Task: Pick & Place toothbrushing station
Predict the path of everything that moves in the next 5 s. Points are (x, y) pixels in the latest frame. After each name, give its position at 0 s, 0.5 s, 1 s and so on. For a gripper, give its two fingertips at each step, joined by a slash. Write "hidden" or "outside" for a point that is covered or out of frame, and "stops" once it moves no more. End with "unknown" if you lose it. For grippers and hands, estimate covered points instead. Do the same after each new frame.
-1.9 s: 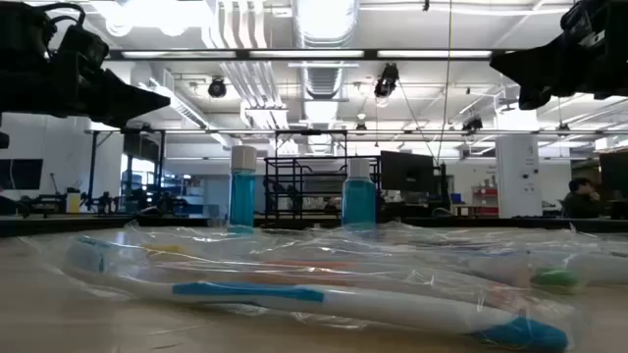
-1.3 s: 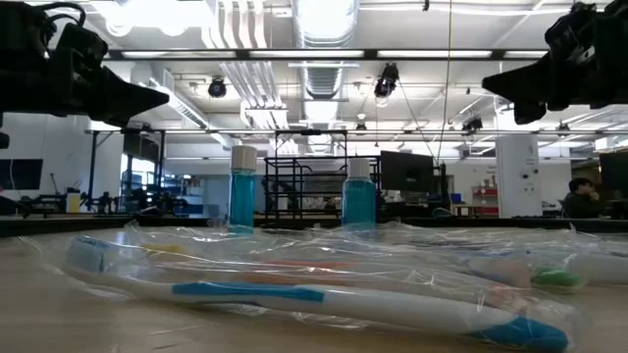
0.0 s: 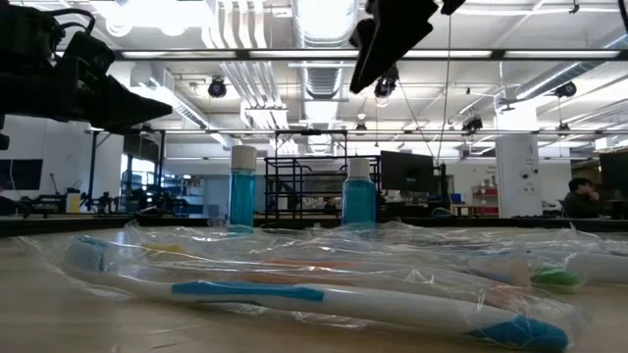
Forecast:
blue mouthwash bottle: (359, 195) (359, 195) (358, 195) (357, 195) (356, 195) (352, 166) (347, 136) (340, 115) (331, 99) (323, 106) (311, 135)
robot's right gripper: (363, 84)/(352, 92) (362, 135)/(349, 138) (363, 141)/(357, 145) (356, 163)/(352, 165) (354, 170)/(352, 170) (354, 174)/(353, 174) (354, 137)/(352, 139) (356, 33)/(355, 38) (347, 59)/(346, 63) (325, 86)/(324, 88) (312, 111)/(310, 113)

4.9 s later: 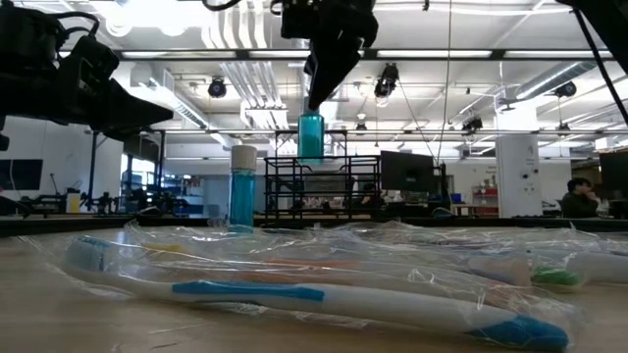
blue mouthwash bottle: (311, 130) (310, 151) (312, 170) (317, 185) (316, 192) stops
robot's right gripper: (312, 107)/(311, 110) (313, 133)/(312, 135) (312, 149)/(310, 150) (314, 156)/(312, 157) (316, 169)/(315, 170) (313, 167)/(311, 168) (313, 166)/(310, 168) (314, 150)/(311, 152) (316, 37)/(315, 42) outside (343, 84)/(343, 84)

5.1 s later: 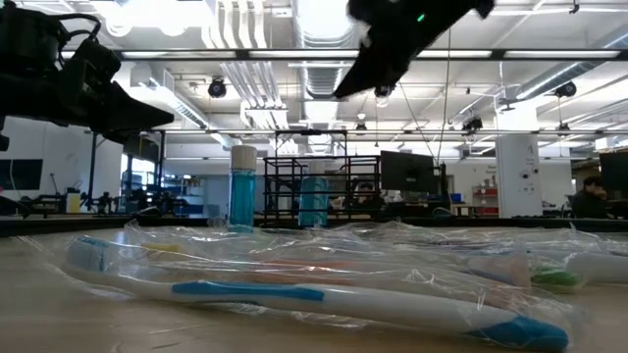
robot's right gripper: (331, 102)/(331, 102) (311, 148)/(311, 148) (313, 160)/(313, 160) (311, 154)/(311, 154) (311, 147)/(311, 147) (315, 154)/(315, 154) (313, 147)/(313, 147) (319, 156)/(319, 156) (319, 159)/(319, 159) (313, 157)/(313, 157) (310, 156)/(310, 156)

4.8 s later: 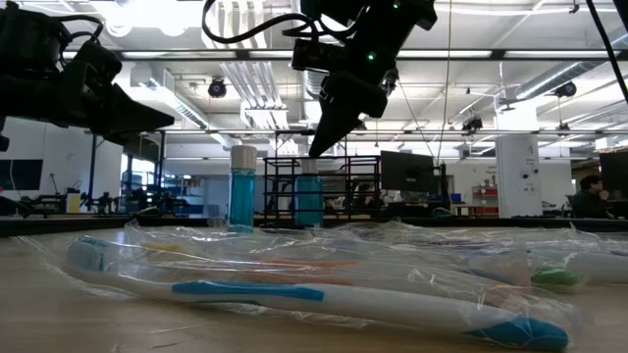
robot's left gripper: (166, 129)/(166, 129) (166, 129)/(166, 129) (166, 129)/(166, 129) (166, 129)/(166, 129) (166, 129)/(166, 129) (167, 127)/(167, 127) (181, 47)/(181, 47) (233, 61)/(230, 58) (258, 71)/(224, 64) (261, 120)/(219, 124) (269, 142)/(229, 147)
robot's right gripper: (311, 156)/(311, 156) (309, 154)/(309, 154) (311, 150)/(311, 150) (326, 68)/(326, 68) outside (478, 1)/(478, 1) (470, 36)/(470, 36) (469, 47)/(469, 47) stops

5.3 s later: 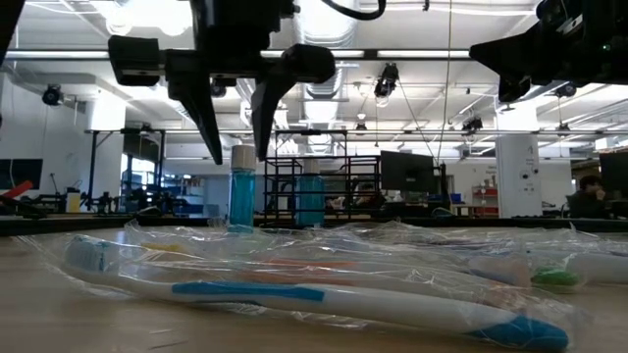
blue mouthwash bottle: (242, 190) (242, 189) (242, 188) (244, 144) (232, 46) (219, 37) (211, 74) (248, 26) (300, 54) (327, 108) (329, 131)
robot's left gripper: (259, 153)/(223, 157) (262, 152)/(232, 156) (254, 152)/(234, 154) (258, 100)/(240, 99) (223, 19)/(210, 14) (192, 27)/(186, 19) (184, 61)/(180, 54) (215, 6)/outside (292, 37)/(291, 33) (314, 83)/(313, 81) (312, 105)/(311, 103)

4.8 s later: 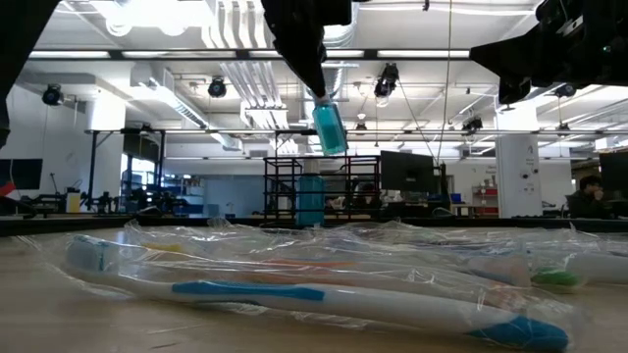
blue mouthwash bottle: (329, 123) (331, 144) (332, 171) (333, 192) (336, 192) (345, 193) stops
robot's left gripper: (313, 94)/(311, 92) (316, 116)/(314, 114) (320, 147)/(317, 147) (321, 161)/(318, 162) (323, 161)/(315, 162) (329, 142)/(322, 141) (310, 105)/(301, 100) (264, 115)/(265, 115) (267, 169)/(267, 169) (272, 186)/(272, 186) (274, 188)/(274, 188)
robot's right gripper: (469, 53)/(469, 53) (469, 52)/(469, 52) (469, 52)/(469, 52) (469, 52)/(469, 53) (469, 52)/(469, 53) (469, 52)/(469, 52) (469, 54)/(469, 54) (457, 69)/(457, 69) (423, 121)/(423, 121) (376, 159)/(376, 159) (356, 201)/(356, 201)

